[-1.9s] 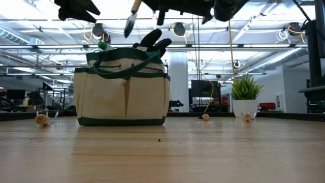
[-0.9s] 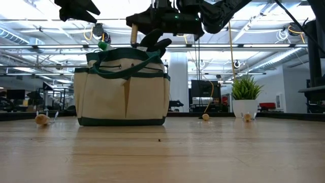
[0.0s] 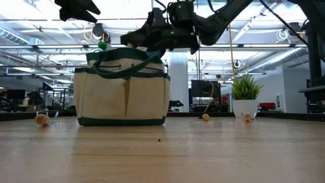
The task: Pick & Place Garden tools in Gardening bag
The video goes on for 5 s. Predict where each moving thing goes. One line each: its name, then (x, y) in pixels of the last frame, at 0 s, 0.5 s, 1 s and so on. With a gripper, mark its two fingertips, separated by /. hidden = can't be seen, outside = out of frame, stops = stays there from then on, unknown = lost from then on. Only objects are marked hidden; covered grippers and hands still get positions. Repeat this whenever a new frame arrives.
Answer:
wooden-handled hand rake: (46, 118) (46, 118) (46, 118) (46, 118) (46, 118) (46, 118) (46, 118) (46, 118) (46, 118) (45, 119) (40, 110)
robot's left gripper: (97, 22)/(100, 15) (97, 22)/(100, 15) (97, 22)/(100, 15) (97, 21)/(100, 11) (96, 25)/(100, 15) (57, 66)/(54, 65) (61, 78)/(49, 82) (66, 93)/(49, 99) (60, 112)/(37, 121) (55, 125)/(29, 133) (45, 130)/(39, 131)
robot's right gripper: (122, 37)/(122, 40) (122, 44)/(122, 48) (128, 23)/(128, 29) (162, 19)/(162, 21) (175, 16)/(175, 16) (178, 22)/(178, 22) (182, 21)/(182, 21) (198, 15)/(198, 15) (206, 15)/(206, 15) stops

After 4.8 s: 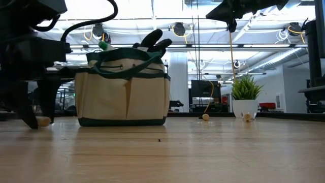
wooden-handled hand rake: (43, 120) (35, 95) (44, 48) (66, 2) hidden (168, 2) (167, 4) (167, 6) (169, 7) (170, 8) hidden
robot's left gripper: (53, 127)/(40, 131) (29, 125)/(23, 126) (57, 45)/(52, 40) outside outside outside outside outside outside outside outside
robot's right gripper: (206, 18)/(206, 18) (206, 18)/(206, 18) (206, 17)/(206, 17) (206, 17)/(206, 17) outside outside outside outside outside stops

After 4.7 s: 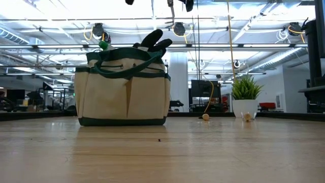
wooden-handled hand rake: (170, 8) hidden hidden hidden (121, 6) (123, 25) (122, 41) (121, 52) (122, 64) (122, 64) hidden
robot's left gripper: outside outside (100, 22)/(108, 12) (92, 36)/(98, 23) stops
robot's right gripper: outside outside outside outside outside (118, 10)/(119, 13) (111, 28)/(113, 30) (114, 42)/(116, 44) (113, 54)/(115, 56) (112, 54)/(114, 57) (113, 42)/(118, 48)

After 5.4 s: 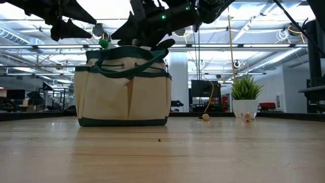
wooden-handled pronged cultivator: (248, 117) (248, 117) (248, 117) (248, 117) (248, 117) (248, 117) (248, 117) (248, 117) (248, 117) (250, 117) (240, 110)
robot's right gripper: (114, 36)/(120, 43) (117, 40)/(119, 42) (125, 16)/(125, 16) (168, 36)/(168, 36) (210, 63)/(210, 63) (251, 77)/(250, 77) (261, 91)/(252, 90) (260, 102)/(246, 100) (261, 115)/(246, 111) (256, 120)/(246, 117) (249, 117)/(247, 116)

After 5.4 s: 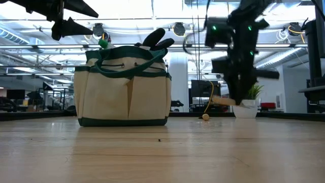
wooden-handled pronged cultivator: (230, 102) (217, 109) (214, 116) (214, 117) (214, 117) (214, 117) (213, 117) (214, 106) (200, 64) (173, 18) (159, 1)
robot's left gripper: (94, 32)/(99, 16) (95, 31)/(99, 14) (96, 30)/(99, 13) (95, 30)/(99, 13) (95, 32)/(98, 15) (95, 32)/(98, 15) (95, 32)/(98, 15) (96, 30)/(96, 9) (107, 16)/outside outside outside
robot's right gripper: (237, 102)/(234, 101) (218, 67)/(218, 67) (213, 65)/(213, 65) (218, 62)/(216, 66) (225, 96)/(221, 97) (229, 117)/(227, 115) (233, 125)/(232, 124) (237, 115)/(237, 115) (217, 63)/(216, 62) (183, 20)/(182, 18) (167, 1)/outside

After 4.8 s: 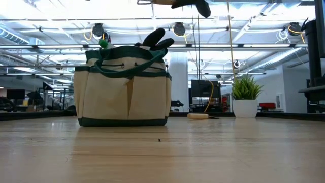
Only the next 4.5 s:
wooden-handled pronged cultivator: (159, 1) hidden hidden hidden hidden hidden hidden hidden (126, 21) (127, 34)
robot's left gripper: outside outside outside outside outside outside outside (139, 22)/(141, 19) (142, 23)/(145, 21) (141, 36)/(144, 34)
robot's right gripper: (172, 8)/(171, 5) outside outside outside outside outside outside (177, 16)/(175, 5) (187, 23)/(186, 12) (207, 28)/(208, 17)

